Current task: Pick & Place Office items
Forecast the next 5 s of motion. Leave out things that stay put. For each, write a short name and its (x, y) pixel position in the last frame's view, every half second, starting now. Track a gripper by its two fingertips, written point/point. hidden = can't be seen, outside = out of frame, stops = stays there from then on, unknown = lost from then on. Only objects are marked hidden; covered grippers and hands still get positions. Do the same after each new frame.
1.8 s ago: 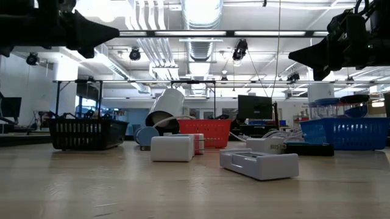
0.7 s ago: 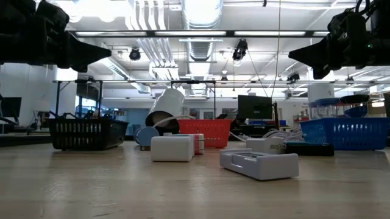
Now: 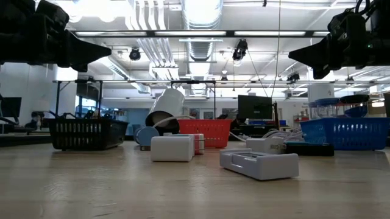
robot's left gripper: (110, 51)/(110, 51) (110, 41)/(110, 41) (110, 32)/(110, 32) (110, 32)/(110, 32) (110, 36)/(110, 36) stops
robot's right gripper: (289, 55)/(289, 55) (287, 41)/(287, 41) (247, 41)/(247, 41) (188, 44)/(189, 47) (144, 93)/(155, 100) (146, 122)/(162, 121) (138, 121)/(156, 122) (135, 131)/(153, 132) (141, 134)/(153, 134) (145, 136)/(150, 136) (145, 96)/(147, 96)

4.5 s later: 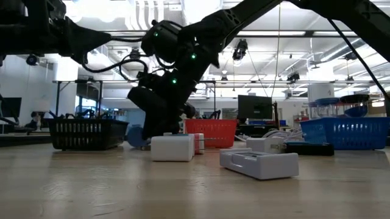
light blue hourglass: (139, 136) (138, 136) (138, 136) (138, 136) (137, 136) (138, 136) (139, 136) (139, 136) (144, 136) (151, 135) (147, 136)
robot's left gripper: (110, 36)/(110, 36) (110, 36)/(110, 36) (111, 37)/(111, 37) (113, 50)/(113, 50) (124, 76)/(124, 76) (155, 90)/(153, 91) (157, 106)/(150, 108) (152, 123)/(134, 128) (153, 129)/(136, 133) (165, 126)/(149, 132) (153, 122)/(139, 125)
robot's right gripper: (145, 136)/(150, 136) (145, 96)/(147, 96) (125, 43)/(125, 45) outside (260, 8)/(260, 8) (266, 17)/(266, 17) (267, 21)/(267, 21) stops

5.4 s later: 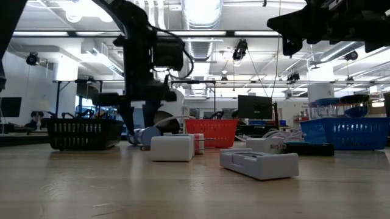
light blue hourglass: (144, 136) (146, 136) (151, 136) (154, 136) (154, 136) (154, 136) (154, 136) (154, 136) (153, 130) (148, 124) (124, 79)
robot's left gripper: (148, 134)/(134, 136) (146, 141)/(135, 143) (149, 130)/(149, 130) (151, 120)/(149, 121) (148, 123)/(139, 127) (145, 132)/(136, 137) (145, 138)/(138, 141) (145, 143)/(140, 145) (146, 134)/(141, 136) (140, 127)/(134, 128) (122, 84)/(114, 81)

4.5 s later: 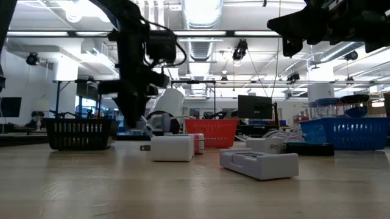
light blue hourglass: (148, 124) (124, 79) (114, 42) (120, 23) (128, 13) (141, 10) (150, 12) (153, 12) (153, 12) (154, 14) (161, 15)
robot's left gripper: (140, 127)/(134, 128) (122, 84)/(114, 81) (101, 53)/(89, 45) (114, 36)/(101, 26) (117, 27)/(104, 14) (134, 23)/(122, 10) (141, 30)/(130, 18) (144, 32)/(133, 21) (145, 32)/(134, 21) (155, 38)/(138, 23) (147, 24)/(128, 4)
robot's right gripper: (267, 24)/(267, 24) (267, 25)/(267, 25) (244, 30)/(244, 30) (209, 4)/(202, 2) outside outside (174, 1)/outside (175, 9)/outside (174, 7)/(173, 2) (174, 8)/(173, 3) (175, 10)/(173, 5)

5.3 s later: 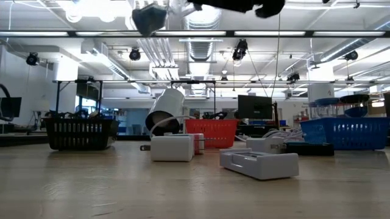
light blue hourglass: (169, 10) (213, 4) hidden hidden (253, 6) (273, 11) (300, 26) (322, 47) (337, 68) (343, 86) (342, 97)
robot's left gripper: outside outside (113, 43)/(113, 43) (106, 30)/(106, 30) (101, 18)/(101, 18) (102, 27)/(102, 27) stops
robot's right gripper: outside outside outside outside outside outside/(284, 5) outside/(300, 12) (321, 19)/(318, 31) (338, 48)/(335, 57) (338, 64)/(336, 70) (340, 79)/(338, 81)

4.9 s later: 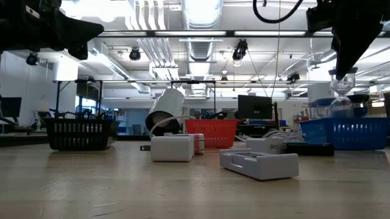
light blue hourglass: (342, 96) (341, 101) (339, 110) (339, 117) stops
robot's left gripper: (102, 28)/(102, 27) (102, 28)/(102, 27) (102, 28)/(102, 27) (102, 28)/(102, 27) (102, 28)/(102, 28) (102, 28)/(102, 28) (102, 30)/(102, 29) (102, 28)/(102, 28) (102, 31)/(102, 31) (105, 39)/(105, 39) (108, 49)/(108, 49)
robot's right gripper: (340, 76)/(338, 79) (337, 83)/(337, 85) (330, 88)/(333, 91) (335, 106)/(338, 107) (331, 96)/(333, 100) (328, 71)/(328, 78) outside/(292, 7) outside outside (336, 4)/(336, 4) (336, 11)/(336, 11)

